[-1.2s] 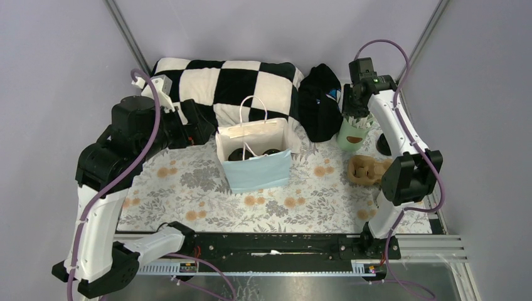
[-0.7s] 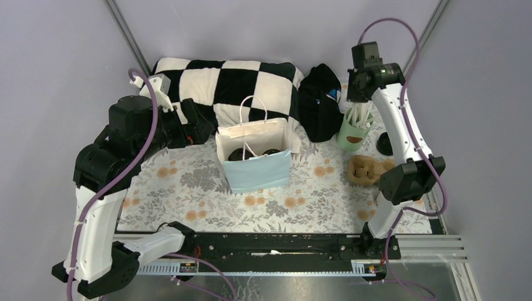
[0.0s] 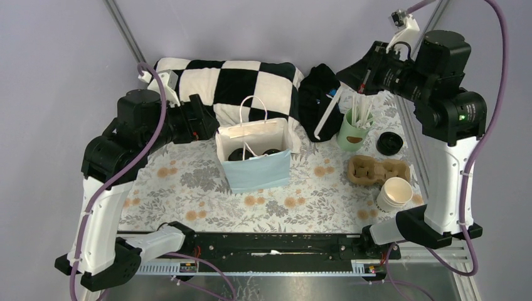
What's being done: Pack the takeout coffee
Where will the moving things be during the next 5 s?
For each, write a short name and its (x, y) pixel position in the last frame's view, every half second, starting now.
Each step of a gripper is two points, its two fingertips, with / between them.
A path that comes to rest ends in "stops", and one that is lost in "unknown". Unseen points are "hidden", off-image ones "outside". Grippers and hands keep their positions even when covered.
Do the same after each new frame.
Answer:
white wrapped straw: (329, 111) (280, 101) (280, 110) (277, 138) hidden hidden hidden hidden hidden hidden hidden
white wrapped straw: (360, 119) (360, 119) (360, 119) (360, 119) hidden hidden hidden (360, 119) (360, 118) (362, 113) (345, 103)
robot's right gripper: (337, 74)/(337, 74) (281, 71)/(281, 71) (273, 82)/(273, 82) (271, 116)/(271, 116) (278, 98)/(299, 91) (284, 125)/(296, 121) (351, 117)/(366, 119) (356, 116)/(367, 118) (360, 120)/(361, 120) (365, 104)/(365, 104) (368, 89)/(368, 89)

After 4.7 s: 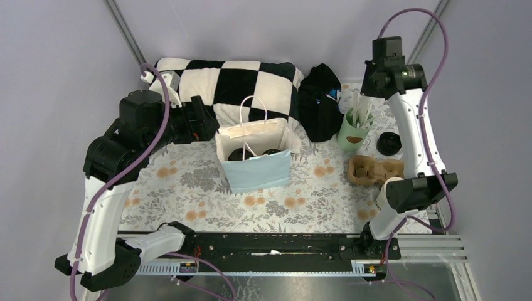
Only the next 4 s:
white wrapped straw: (363, 111) (330, 96) (301, 107) (276, 126) (269, 131) (261, 136) (260, 139) (260, 141) (269, 145)
robot's right gripper: (369, 92)/(369, 92) (356, 85)/(356, 85) (307, 106)/(307, 106) (295, 115)/(295, 115) (283, 122)/(283, 122) (274, 119)/(274, 119) (272, 120)/(272, 120) (264, 124)/(264, 124) (250, 125)/(261, 120)

